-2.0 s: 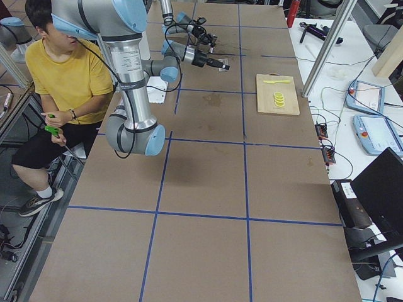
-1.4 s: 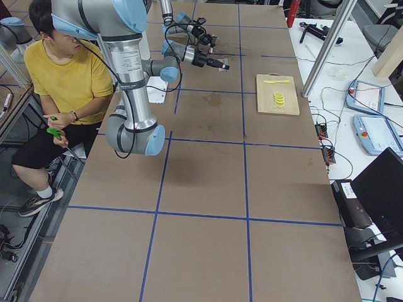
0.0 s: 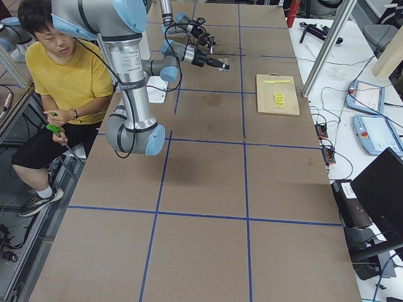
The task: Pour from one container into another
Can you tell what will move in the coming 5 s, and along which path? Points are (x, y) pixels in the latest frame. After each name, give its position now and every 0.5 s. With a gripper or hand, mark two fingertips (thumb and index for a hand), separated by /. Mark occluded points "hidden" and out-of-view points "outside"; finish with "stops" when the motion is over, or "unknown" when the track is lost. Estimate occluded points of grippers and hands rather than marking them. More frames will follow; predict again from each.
hand on the right: (43, 113)/(49, 119) (43, 113)/(49, 119) (43, 114)/(49, 120) (44, 114)/(50, 120) (50, 110)/(54, 116) (54, 116)/(58, 122) (58, 122)/(61, 128) (61, 129)/(64, 134) (60, 128)/(63, 134) (58, 130)/(63, 136) (57, 132)/(63, 139)
robot's left gripper: (212, 49)/(208, 52) (213, 46)/(206, 50) (214, 42)/(208, 46) (215, 37)/(209, 41) (221, 31)/(214, 36) (234, 21)/(226, 28) (246, 11)/(239, 20) outside/(247, 9) outside/(250, 2) (235, 0)/(233, 7) (225, 4)/(224, 8)

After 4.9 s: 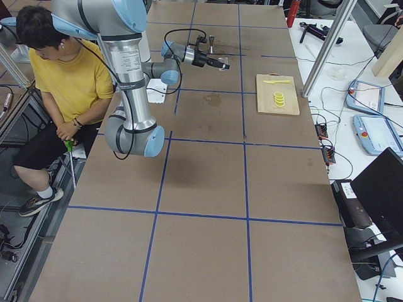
small clear glass cup: (223, 64) (222, 77) (221, 89) (219, 103) (216, 118) (213, 128) (210, 136) (208, 141) stops
robot's right gripper: (227, 67)/(230, 68) (227, 70)/(229, 73) (225, 87)/(227, 90) (224, 103)/(226, 107) (220, 118)/(222, 124) (218, 131)/(219, 138) (215, 137)/(215, 144) (212, 139)/(213, 146) (211, 140)/(212, 147) (211, 140)/(211, 147) (209, 136)/(210, 149)

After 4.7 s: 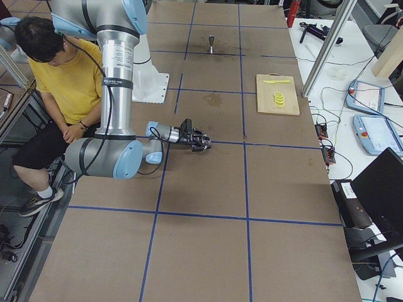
robot's right gripper: (211, 140)/(211, 147) (209, 136)/(209, 149) (209, 134)/(210, 148) (211, 131)/(211, 145) (211, 124)/(213, 137) (223, 125)/(225, 138) (239, 143)/(243, 157) (234, 168)/(239, 185) (209, 192)/(213, 213) (194, 202)/(194, 225) (195, 202)/(194, 225)

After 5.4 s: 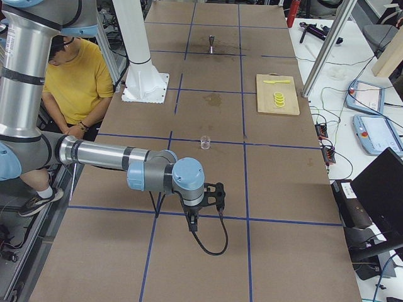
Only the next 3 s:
robot's right gripper: (195, 202)/(195, 225) (198, 200)/(198, 223) (204, 192)/(206, 215) (206, 188)/(207, 209) stops

